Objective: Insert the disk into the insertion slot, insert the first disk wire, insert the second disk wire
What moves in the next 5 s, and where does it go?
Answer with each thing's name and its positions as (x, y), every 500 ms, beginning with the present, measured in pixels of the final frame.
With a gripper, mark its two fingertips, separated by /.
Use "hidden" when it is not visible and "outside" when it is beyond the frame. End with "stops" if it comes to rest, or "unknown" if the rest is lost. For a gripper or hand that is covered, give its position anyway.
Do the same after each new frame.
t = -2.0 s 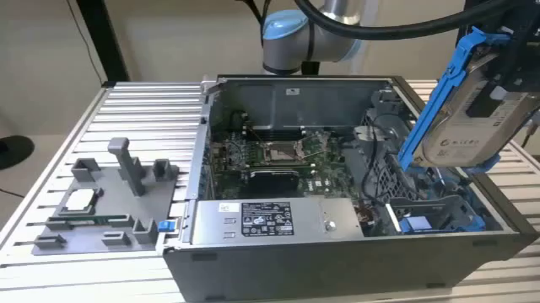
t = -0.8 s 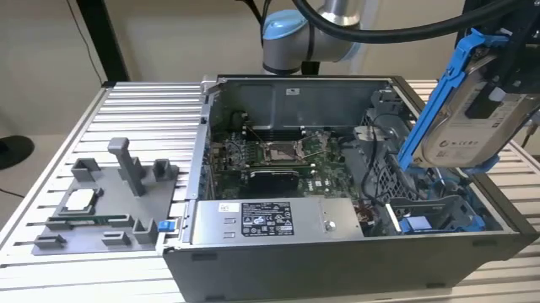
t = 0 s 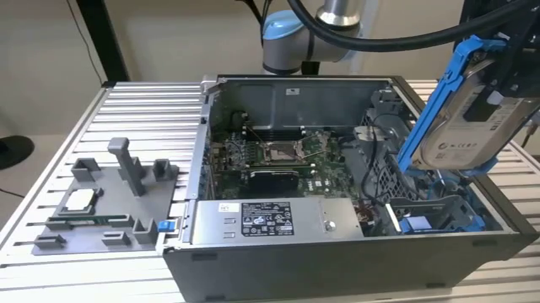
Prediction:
hard disk in blue caddy: (477, 111) (476, 112) (476, 113) (475, 115) (474, 117) (473, 120) (472, 124) (473, 131) (475, 137) (478, 141) (478, 143)
gripper: (467, 110)/(467, 110) (467, 111)/(467, 111) (466, 112)/(466, 112) (465, 113)/(465, 113) (465, 113)/(465, 113) (463, 116)/(463, 116) (462, 122)/(462, 122) (464, 128)/(464, 128) (466, 133)/(466, 133) (468, 137)/(468, 137) (470, 140)/(470, 140)

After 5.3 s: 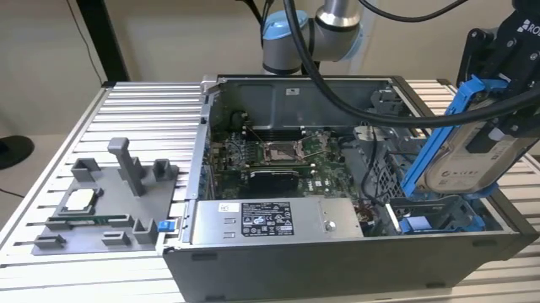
hard disk in blue caddy: (478, 144) (478, 145) (477, 147) (474, 151) (471, 155) (470, 159) (468, 162) (467, 165) (465, 167) (463, 168) (461, 169)
gripper: (470, 140)/(470, 140) (469, 140)/(469, 140) (467, 143)/(467, 143) (464, 147)/(464, 147) (461, 152)/(461, 152) (459, 157)/(459, 157) (460, 160)/(460, 160) (461, 161)/(461, 161) (458, 162)/(458, 162) (456, 162)/(456, 162) (454, 163)/(454, 163)

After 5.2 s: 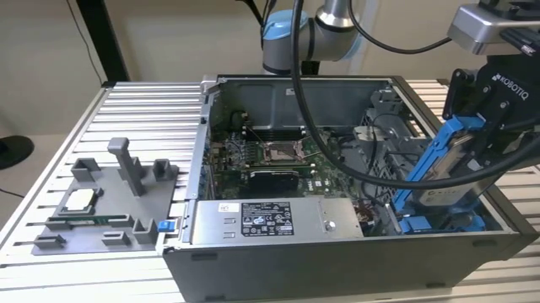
hard disk in blue caddy: (460, 169) (458, 171) (458, 171) (458, 171) (459, 173) (459, 174) (458, 176) (456, 178) (454, 183) (452, 186) (451, 187)
gripper: (453, 164)/(453, 164) (451, 165)/(451, 165) (451, 167)/(451, 167) (450, 166)/(450, 166) (451, 167)/(451, 167) (452, 167)/(452, 167) (451, 169)/(451, 169) (449, 172)/(449, 172) (446, 176)/(446, 176) (443, 181)/(443, 181) (442, 182)/(442, 182)

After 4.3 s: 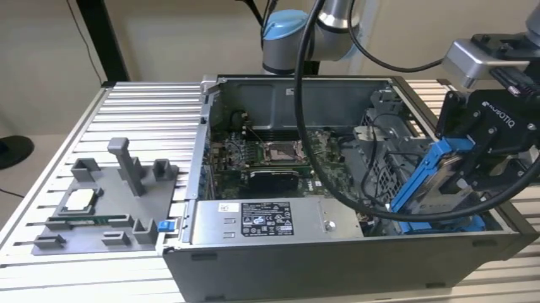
hard disk in blue caddy: (452, 185) (451, 186) (447, 193) (433, 210) (419, 226) stops
gripper: (444, 179)/(444, 179) (442, 182)/(442, 182) (442, 182)/(442, 182) (431, 151)/(468, 205) (433, 147)/(471, 201) (434, 138)/(472, 191) (425, 129)/(460, 177) (419, 126)/(452, 172) (416, 129)/(451, 174) (413, 130)/(453, 175) (414, 130)/(456, 174)

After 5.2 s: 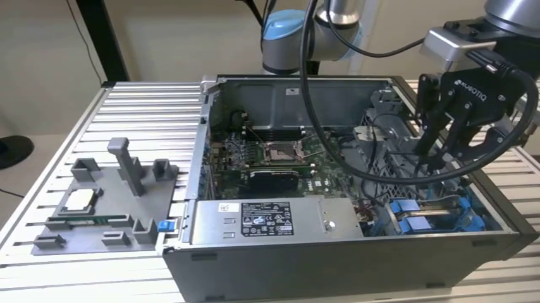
gripper: (413, 130)/(456, 173) (413, 128)/(455, 171) (412, 128)/(455, 171) (411, 128)/(453, 171) (426, 155)/(426, 155) (425, 154)/(425, 154) (428, 158)/(428, 158) (436, 168)/(436, 168) (443, 176)/(443, 176) (449, 180)/(449, 180) (458, 183)/(458, 183)

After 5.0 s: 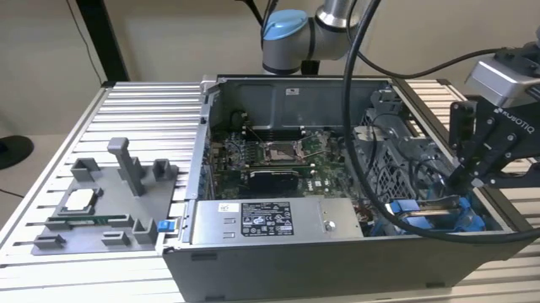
gripper: (458, 183)/(458, 183) (462, 183)/(462, 183) (456, 183)/(456, 183) (450, 176)/(450, 176) (447, 173)/(447, 173) (447, 176)/(447, 176) (456, 177)/(456, 177) (460, 180)/(460, 180) (458, 184)/(458, 184) stops

